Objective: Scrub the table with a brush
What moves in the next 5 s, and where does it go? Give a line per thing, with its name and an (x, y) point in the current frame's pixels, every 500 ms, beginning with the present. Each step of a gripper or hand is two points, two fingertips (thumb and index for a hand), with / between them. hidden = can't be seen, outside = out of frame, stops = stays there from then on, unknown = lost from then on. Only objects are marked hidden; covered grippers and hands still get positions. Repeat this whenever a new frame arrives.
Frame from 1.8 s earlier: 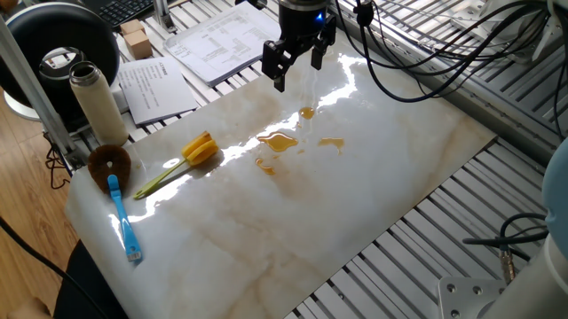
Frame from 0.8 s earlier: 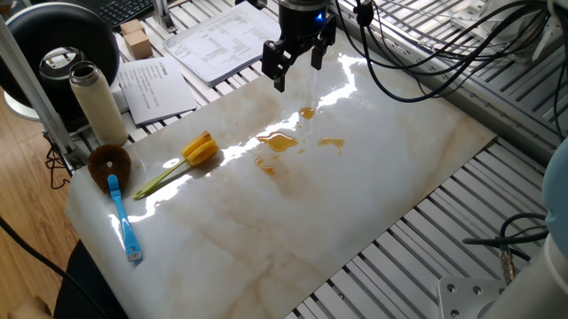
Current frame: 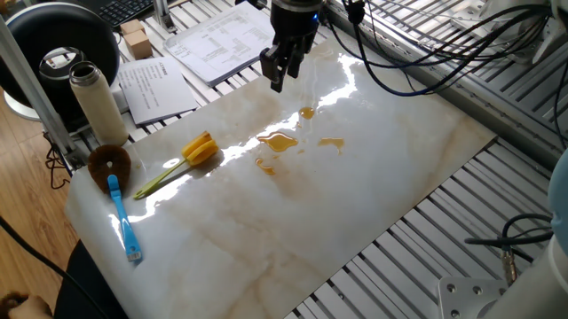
yellow sponge brush with green handle: (180, 163) (180, 163) (180, 163) (180, 163) (180, 163) (180, 163) (180, 163) (180, 163) (180, 164) (181, 162) (189, 153)
gripper: (275, 89)/(290, 76) (274, 90)/(284, 78) (268, 88)/(276, 77) (244, 100)/(249, 87) (233, 113)/(235, 94) (218, 127)/(215, 106) (209, 137)/(202, 114) (195, 153)/(186, 129) (198, 161)/(190, 139) (203, 152)/(202, 151) (217, 143)/(217, 143)

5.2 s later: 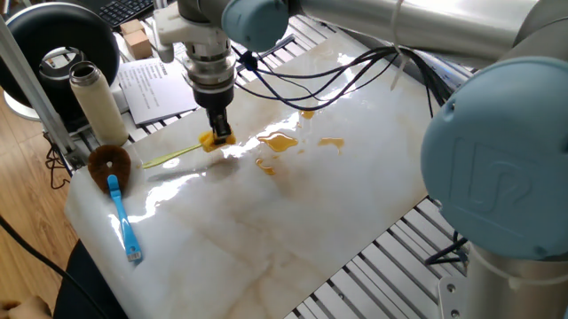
yellow sponge brush with green handle: (194, 148) (225, 141) (234, 140) (240, 136) (249, 146) (253, 153) (254, 157) (255, 160) (255, 160) (245, 162) (243, 161)
gripper: (219, 142)/(219, 142) (248, 133)/(248, 132) (258, 132)/(258, 131) (263, 126)/(263, 126) (271, 141)/(270, 140) (279, 145)/(279, 145) (281, 146)/(281, 146) (285, 163)/(285, 162) (283, 153)/(283, 152) (270, 147)/(270, 147) (278, 165)/(278, 164)

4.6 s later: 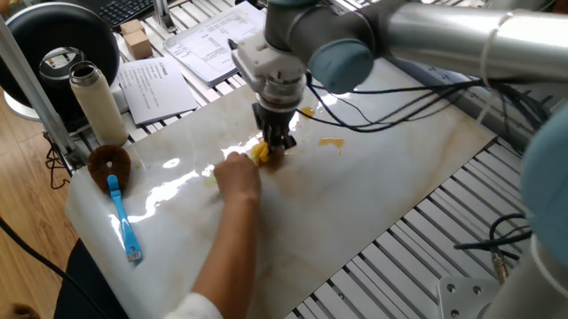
yellow sponge brush with green handle: (243, 162) (244, 161) (244, 160) (242, 161) (240, 162) (244, 153) (251, 141) (266, 122) (267, 122) (269, 122) (280, 122)
human hand: (227, 164)/(235, 155) (228, 162)/(236, 153) (229, 160)/(236, 150) (211, 177)/(217, 167) (175, 217)/(179, 207) (181, 228)/(187, 217) (187, 237)/(194, 225) stops
gripper: (271, 151)/(270, 150) (280, 165)/(280, 165) (274, 149)/(274, 148) (268, 145)/(268, 144) (270, 153)/(270, 152) (279, 141)/(279, 141) (280, 134)/(279, 133) (291, 107)/(290, 107) (290, 112)/(289, 112) (291, 108)/(291, 107) (304, 111)/(303, 111)

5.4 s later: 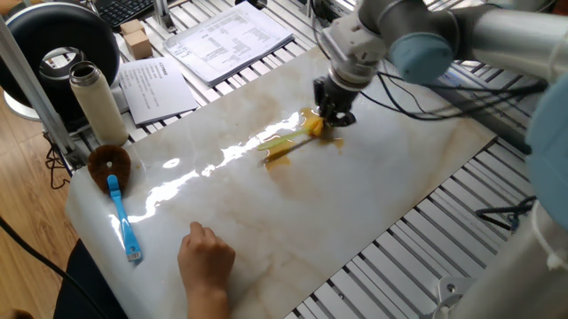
yellow sponge brush with green handle: (296, 134) (295, 135) (278, 133) (271, 123) (260, 120) (242, 133) (233, 145) (245, 158) (253, 157) (255, 141) (265, 145)
gripper: (320, 124)/(320, 124) (333, 141)/(332, 140) (309, 139)/(308, 139) (299, 116)/(299, 115) (287, 118)/(287, 117) (271, 133)/(271, 132) (266, 144)/(266, 143) (280, 160)/(280, 159) (285, 152)/(285, 151) (294, 141)/(283, 120) (302, 142)/(285, 113)

